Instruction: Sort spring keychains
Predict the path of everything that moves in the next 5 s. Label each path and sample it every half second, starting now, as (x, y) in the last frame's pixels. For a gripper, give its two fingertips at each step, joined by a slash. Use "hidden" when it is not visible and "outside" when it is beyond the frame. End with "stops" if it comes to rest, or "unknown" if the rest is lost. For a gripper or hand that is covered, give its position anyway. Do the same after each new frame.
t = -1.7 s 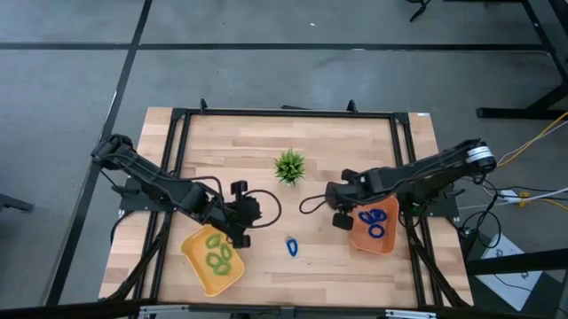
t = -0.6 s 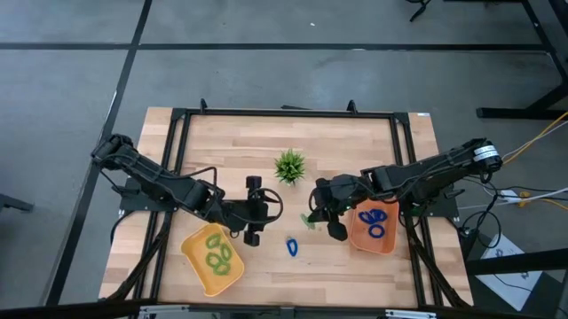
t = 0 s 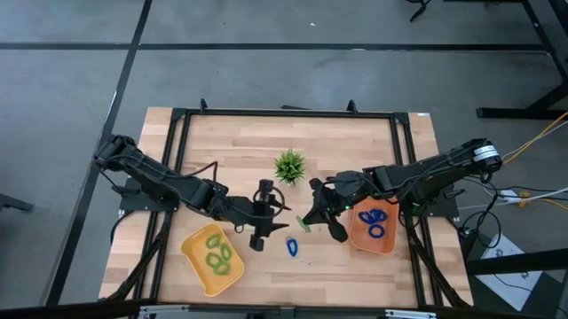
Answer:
green spring keychain: (304, 223) (304, 223) (303, 224) (302, 224) (286, 221) (271, 217) (256, 214) hidden hidden hidden hidden
robot's left gripper: (290, 209)/(288, 223) (305, 215)/(302, 228) (303, 219)/(302, 224) (300, 220)/(300, 222) (291, 214)/(290, 216) (269, 208)/(269, 210) (254, 212)/(254, 214) (243, 220)/(243, 222) (227, 226)/(228, 227) (212, 228)/(213, 229) (204, 239)/(205, 240)
robot's right gripper: (302, 223)/(302, 223) (302, 223)/(302, 223) (302, 223)/(302, 223) (302, 223)/(301, 219) (304, 219)/(303, 214) (307, 220)/(306, 215) (312, 221)/(312, 216) (316, 222)/(316, 216) (313, 214)/(313, 208) stops

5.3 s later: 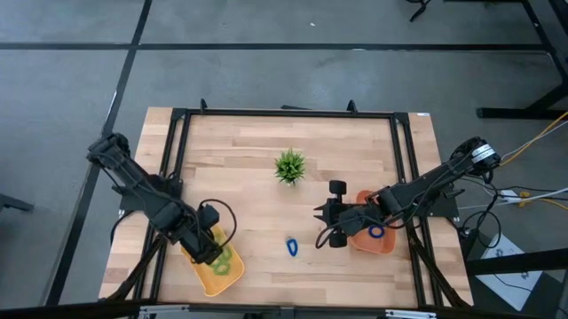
robot's left gripper: (205, 241)/(206, 243) (210, 248)/(212, 249) (210, 246)/(212, 249) (209, 246)/(212, 250) (245, 243)/(246, 246) (279, 238)/(278, 242) (287, 240)/(286, 244) (290, 241)/(290, 245) (290, 238)/(290, 243) stops
robot's right gripper: (315, 215)/(315, 210) (315, 215)/(315, 210) (315, 215)/(315, 210) (315, 215)/(315, 210) (315, 223)/(315, 217) (314, 220)/(314, 214) (327, 223)/(327, 218) stops

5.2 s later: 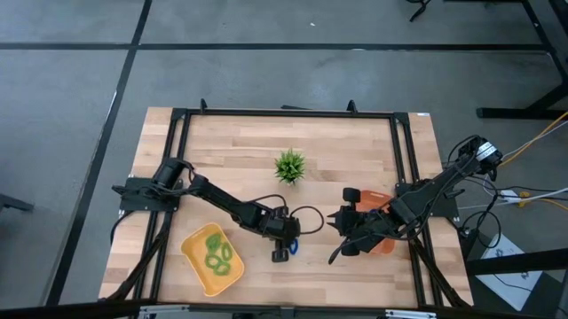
blue spring keychain: (293, 246) (295, 245) (295, 235) (295, 224) (296, 213) (297, 211) (300, 210) (301, 213) (305, 215) (317, 216) hidden
robot's left gripper: (292, 236)/(292, 243) (292, 237)/(292, 238) (290, 219)/(290, 220) (290, 210)/(290, 210) (294, 210)/(295, 210) (296, 207)/(296, 207) (297, 207)/(297, 208) (301, 211)/(302, 215) (298, 203)/(302, 214) (290, 203)/(295, 214) (290, 202)/(294, 213)
robot's right gripper: (328, 222)/(328, 217) (328, 222)/(328, 217) (322, 223)/(323, 218) (311, 221)/(311, 216) (305, 218)/(306, 203) (301, 216)/(303, 200) (302, 210)/(302, 205) (303, 211)/(303, 209) (306, 213)/(306, 212) (319, 210)/(319, 209) (335, 228)/(335, 227)

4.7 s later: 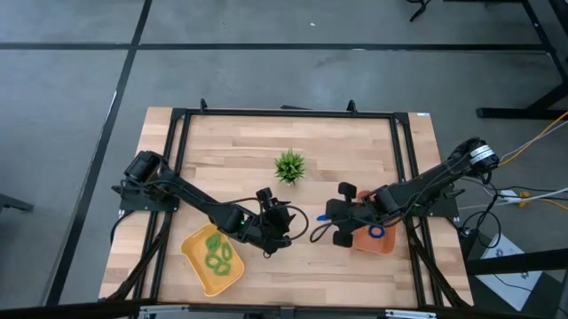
blue spring keychain: (325, 217) hidden hidden hidden hidden hidden hidden (361, 223) stops
robot's left gripper: (290, 202)/(295, 213) (290, 202)/(294, 213) (290, 200)/(294, 211) (292, 195)/(296, 206) (292, 195)/(296, 205) (292, 195)/(296, 205) (293, 200)/(296, 210) (293, 210)/(296, 221) stops
robot's right gripper: (326, 215)/(326, 214) (352, 236)/(352, 236) (379, 231)/(379, 230) (375, 218)/(376, 217) (375, 216)/(376, 213) (374, 218)/(376, 211) (368, 220)/(372, 213) (356, 218)/(357, 210) (369, 240)/(368, 230) (375, 229)/(371, 220) (375, 217)/(371, 208)

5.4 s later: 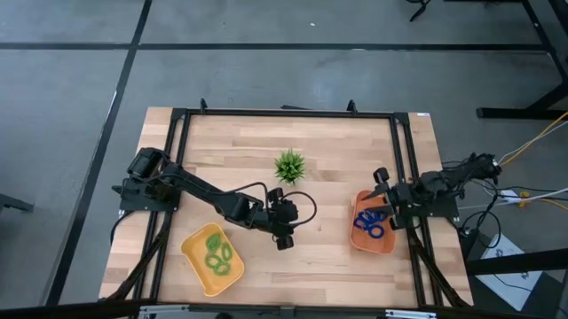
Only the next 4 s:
robot's left gripper: (297, 212)/(300, 223) (299, 220)/(299, 231) (297, 234)/(296, 246) (286, 229)/(284, 240) (241, 206)/(236, 217) (227, 199)/(222, 210) (222, 192)/(219, 203) (223, 178)/(222, 189) (224, 177)/(224, 188)
robot's right gripper: (364, 210)/(361, 202) (359, 201)/(357, 193) stops

